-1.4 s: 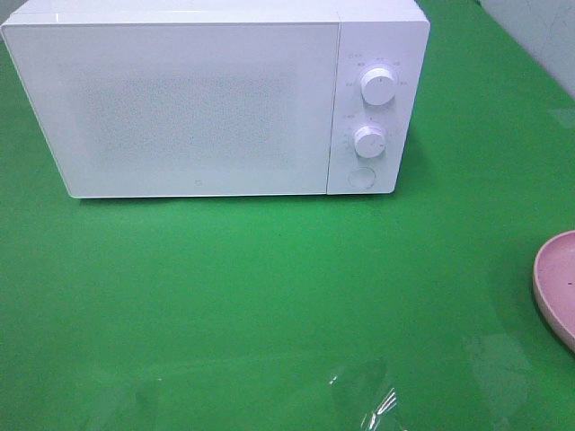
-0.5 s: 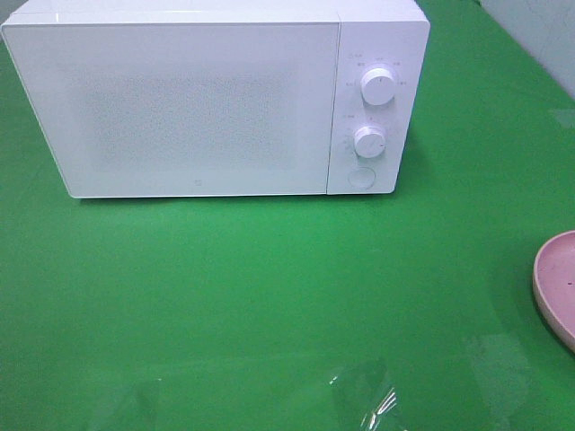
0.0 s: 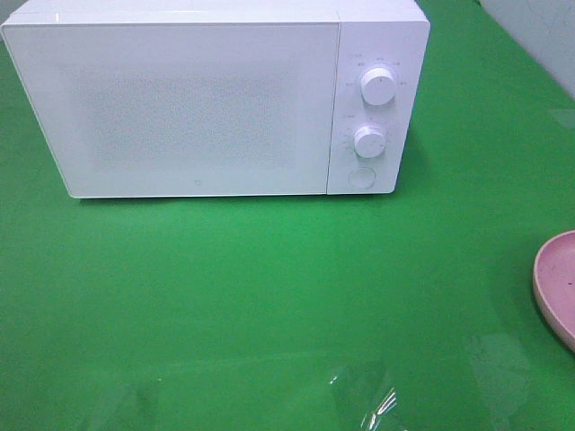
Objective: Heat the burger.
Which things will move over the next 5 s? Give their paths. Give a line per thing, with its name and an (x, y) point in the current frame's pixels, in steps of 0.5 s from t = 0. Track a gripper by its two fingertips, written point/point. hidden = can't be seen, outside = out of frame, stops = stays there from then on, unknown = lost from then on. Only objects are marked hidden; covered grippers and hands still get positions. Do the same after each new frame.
black robot gripper: outside outside outside (563, 121)/(567, 122) (518, 130)/(527, 131) (461, 156)/(470, 157) (424, 196)/(432, 197) (429, 199)/(434, 203) (433, 203)/(436, 209) (421, 201)/(423, 207) (394, 192)/(394, 198)

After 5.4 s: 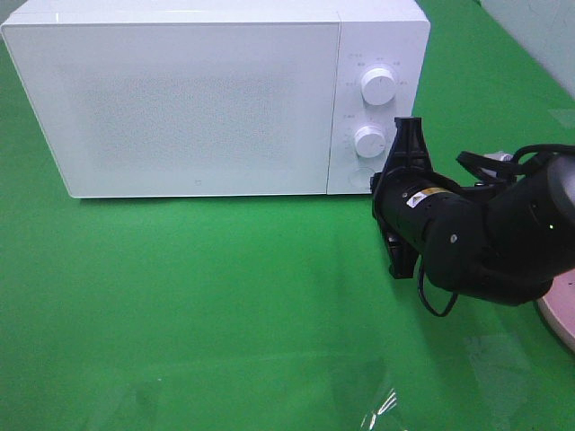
white microwave door: (184, 110) (184, 110) (184, 110) (184, 110) (184, 110) (184, 110) (184, 110) (171, 140) (125, 178) (100, 194) (97, 196)
black robot gripper: (381, 181)/(382, 187) (368, 177)/(368, 182) (367, 176)/(367, 181) stops

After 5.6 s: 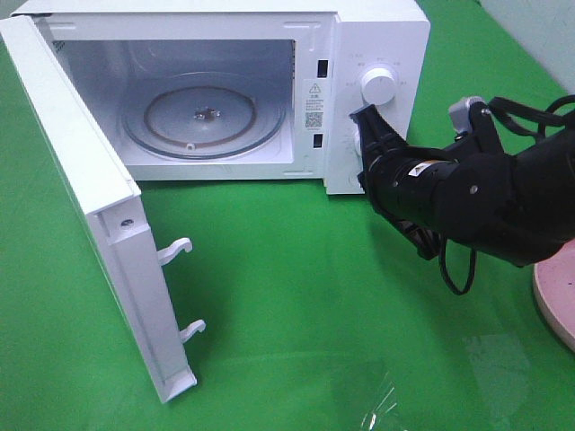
black robot gripper: (367, 173)/(371, 180) (380, 209)/(386, 213) (415, 268)/(427, 268) (456, 260)/(475, 258) (501, 268)/(556, 259) (507, 288)/(571, 280) (501, 301)/(570, 295) (498, 312)/(567, 305) (523, 312)/(558, 305) (536, 311)/(553, 304) (540, 312)/(555, 304)

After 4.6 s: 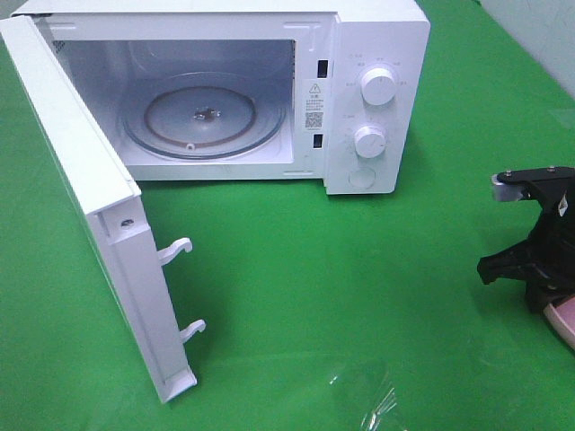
pink plate: (573, 295) (573, 291) (573, 284) hidden hidden hidden (573, 278) (573, 278) (573, 280) (573, 269) (573, 256)
black robot gripper: (536, 312)/(553, 304) (541, 312)/(556, 304) (550, 309)/(565, 300) (568, 301)/(572, 293) (573, 305)/(573, 296) (573, 316)/(573, 305) (573, 321)/(573, 309) (573, 330)/(573, 315) (573, 339)/(573, 323) (573, 336)/(573, 320) (573, 326)/(573, 309)

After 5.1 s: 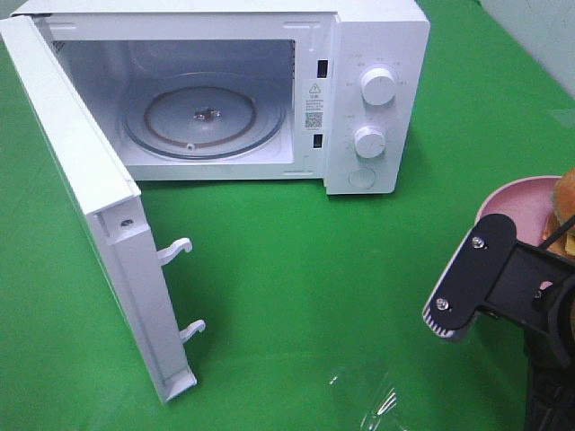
pink plate: (573, 253) (537, 249) (473, 247) (423, 246) (378, 245) (357, 242) (356, 245) (354, 238) (333, 224) (302, 205) (279, 188)
burger: (573, 218) (551, 211) (473, 206) (412, 198) (364, 194) (337, 194) (335, 199) (334, 193) (315, 181) (286, 164) (266, 149)
black robot gripper: (573, 324)/(573, 307) (552, 320)/(553, 303) (503, 315)/(504, 298) (465, 309)/(466, 291) (432, 302)/(434, 285) (426, 294)/(429, 277) (430, 290)/(433, 274) (429, 280)/(433, 265) (400, 265)/(403, 249) (359, 243)/(361, 228) (330, 226)/(332, 210)

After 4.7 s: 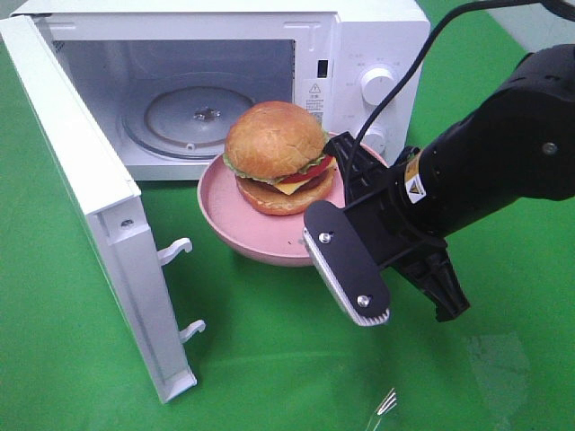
pink plate: (294, 198) (270, 181) (246, 164) (224, 149) (215, 141) (209, 134) (209, 127) (208, 125) (207, 126) (204, 122) (203, 120)
burger: (279, 158) (257, 142) (234, 127) (214, 113) (205, 106) (201, 99) (201, 92) (201, 92) (200, 93) (197, 91) (196, 91)
black robot gripper: (348, 237)/(350, 222) (318, 218)/(320, 203) (288, 199)/(290, 184) (261, 181)/(263, 167) (246, 170)/(247, 157) (234, 161)/(236, 149) (229, 155)/(230, 143) (225, 154)/(226, 141) (223, 155)/(224, 143) (220, 152)/(220, 131) (219, 155)/(218, 118)

